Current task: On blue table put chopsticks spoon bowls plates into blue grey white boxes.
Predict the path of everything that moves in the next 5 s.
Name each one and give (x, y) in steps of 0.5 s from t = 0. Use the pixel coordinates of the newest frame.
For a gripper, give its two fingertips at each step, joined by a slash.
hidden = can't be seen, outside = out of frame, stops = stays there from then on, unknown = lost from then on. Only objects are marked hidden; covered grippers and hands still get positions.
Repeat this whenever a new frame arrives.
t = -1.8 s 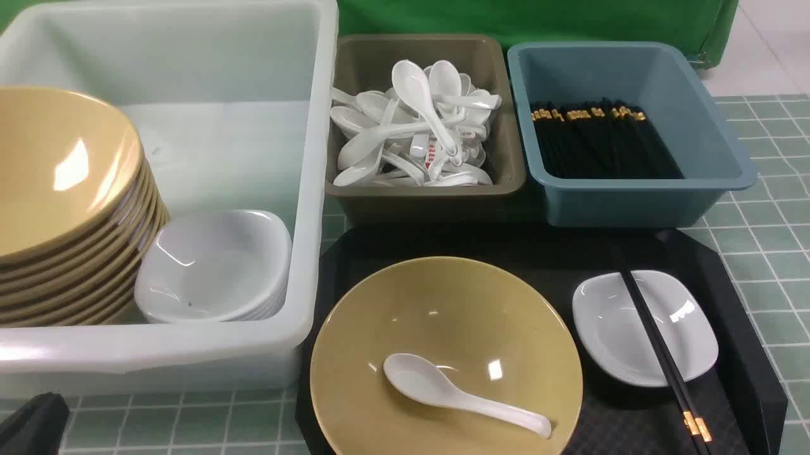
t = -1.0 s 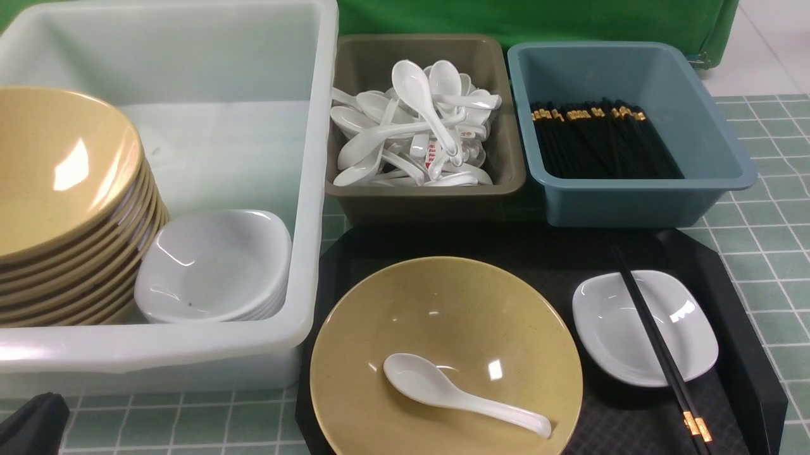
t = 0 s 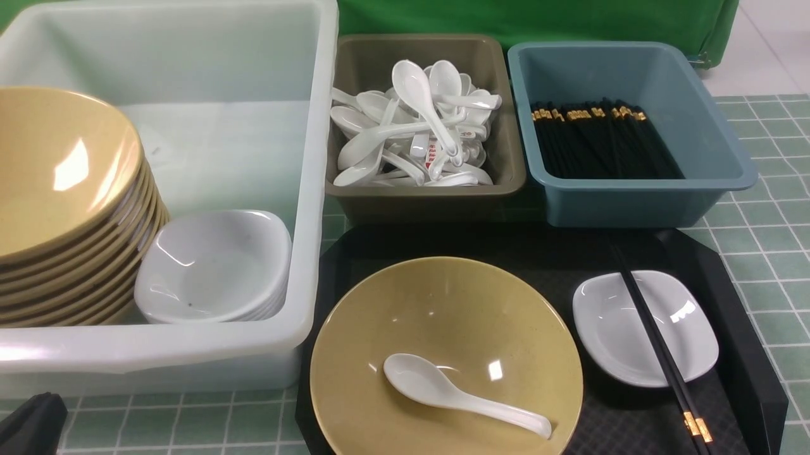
black chopsticks with gold bands: (662, 355) (662, 355) (662, 355) (662, 355) (662, 355) (662, 355) (671, 355) (684, 242) (649, 108) (618, 124) hidden
robot's left gripper: (45, 409)/(45, 409) (63, 405)/(63, 405) (87, 373)/(87, 373) (42, 277)/(42, 277) (128, 268)/(128, 268) (386, 256)/(386, 256) (392, 262)/(392, 262) (401, 248)/(401, 248) (460, 26)/(460, 26) (406, 11)/(406, 11) (207, 196)/(207, 196)
robot's right gripper: outside outside outside outside (756, 307)/(760, 305) (645, 325)/(692, 307) (642, 356)/(669, 347) (673, 295)/(687, 290) (634, 43)/(648, 43) (586, 104)/(618, 103) (550, 139)/(596, 115)

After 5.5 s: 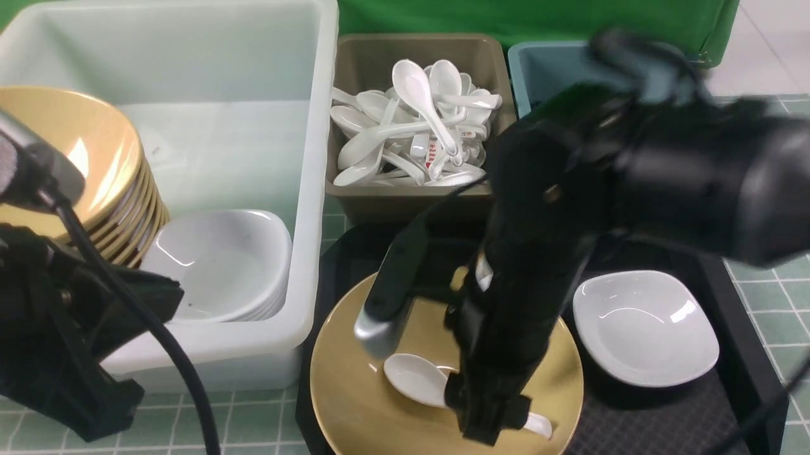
white soup spoon: (461, 394) (442, 315) (423, 236) (453, 18) (427, 120) (427, 120) (427, 120) hidden hidden hidden (427, 120)
large tan bowl: (445, 367) (445, 367) (445, 367) (445, 367) (445, 367) (446, 368) (447, 369) (279, 220) (111, 71) (48, 145) (25, 159)
robot's left gripper: (165, 295)/(165, 295) (173, 287)/(173, 287) (245, 240)/(245, 240) (215, 61)/(215, 61) (297, 148)/(305, 151) (402, 217)/(443, 258) (419, 288)/(437, 306) (404, 214)/(405, 216) outside outside outside
robot's right gripper: (475, 424)/(491, 362) (484, 429)/(491, 396) (440, 273)/(447, 258) (420, 38)/(433, 31) (427, 68)/(478, 44) (538, 63)/(572, 36) (653, 171)/(665, 158) (545, 212)/(547, 207) (372, 155)/(374, 148) (359, 175)/(361, 167) (392, 179)/(394, 171)

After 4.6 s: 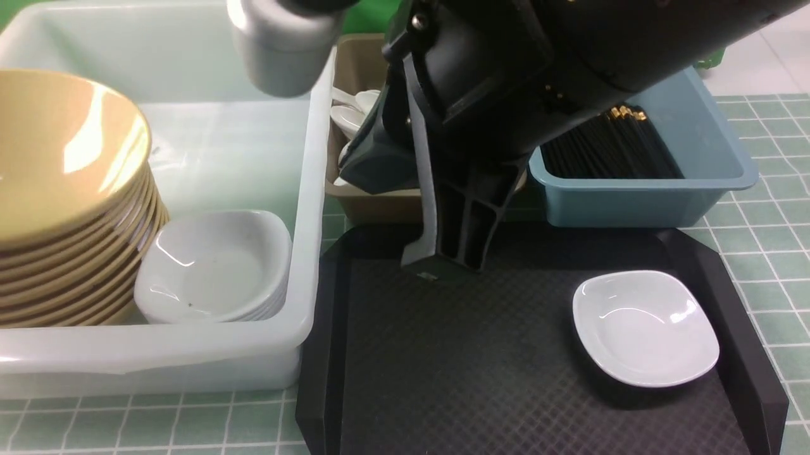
small white dish: (645, 327) (645, 327) (645, 327) (647, 329) (656, 337) (487, 134) (166, 158) (177, 195) (189, 233) (191, 240) (191, 240)
robot's left gripper: outside outside (341, 160)/(396, 176) (554, 272)/(600, 298) (604, 306)/(612, 310) (436, 73)/(438, 74) (111, 94)/(113, 96) (177, 172)/(181, 176) (158, 147)/(203, 195) (102, 92)/(166, 120) (82, 249)/(83, 249)
robot's right gripper: (359, 175)/(361, 167) (405, 168)/(408, 160) (646, 153)/(650, 147) outside outside (697, 213)/(701, 207) (518, 242)/(521, 236) stops

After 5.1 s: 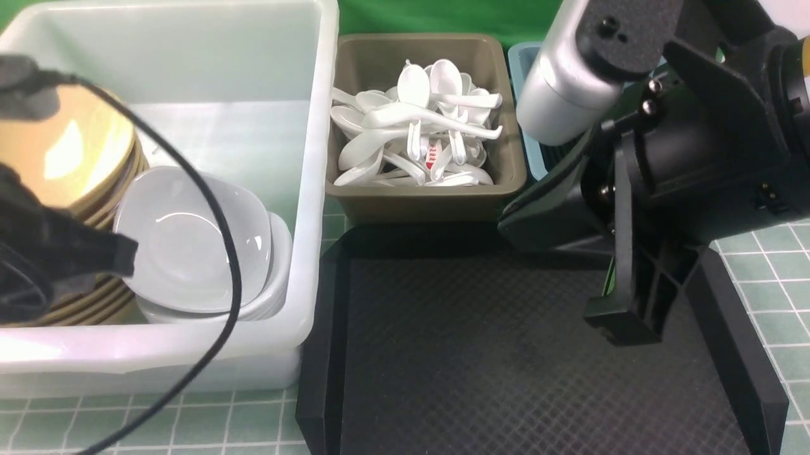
small white dish: (191, 240) (191, 240) (192, 240) (190, 241) (188, 241) (187, 242) (187, 243) (192, 238) (210, 220) (211, 260) (211, 260)
robot's left gripper: (77, 267)/(78, 268) (78, 268)/(147, 259) (142, 254)/(151, 252) (176, 257)/(179, 257) (137, 269)/(162, 266) (63, 216)/(154, 211) (80, 213)/(81, 213) (100, 269)/(101, 269) (142, 263)/(142, 263) (93, 150)/(93, 150) (85, 145)/(85, 145)
robot's right gripper: (514, 234)/(517, 226) (518, 236)/(521, 227) (519, 239)/(523, 229) (519, 239)/(523, 229) (519, 239)/(523, 229) (519, 240)/(523, 228) (519, 240)/(523, 228) (519, 240)/(523, 228) (519, 240)/(524, 227) (511, 246)/(516, 233) (575, 221)/(581, 205)

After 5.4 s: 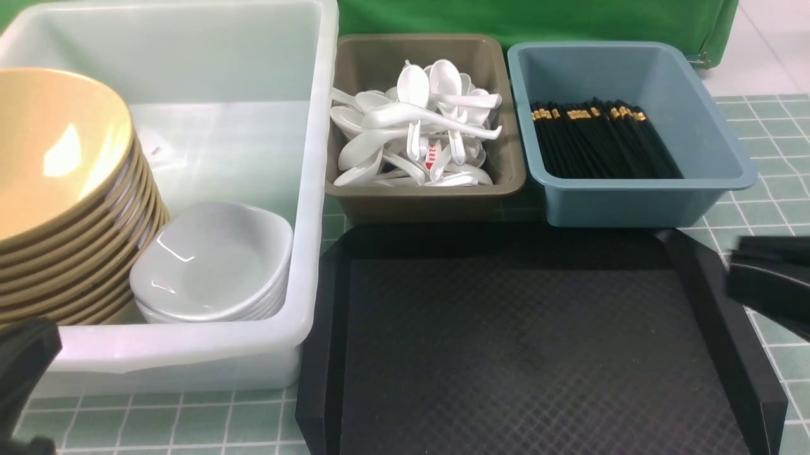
robot's left gripper: (40, 330)/(40, 330) (33, 362)/(34, 362) (33, 364)/(34, 364) (33, 364)/(34, 364) (34, 365)/(34, 365) (34, 365)/(34, 365) (34, 365)/(34, 365) (69, 362)/(69, 362) (3, 355)/(3, 355) (45, 408)/(46, 408) (45, 408)/(45, 408)
robot's right gripper: (723, 272)/(731, 255) (766, 260)/(774, 245) (762, 264)/(771, 247) outside outside outside stops

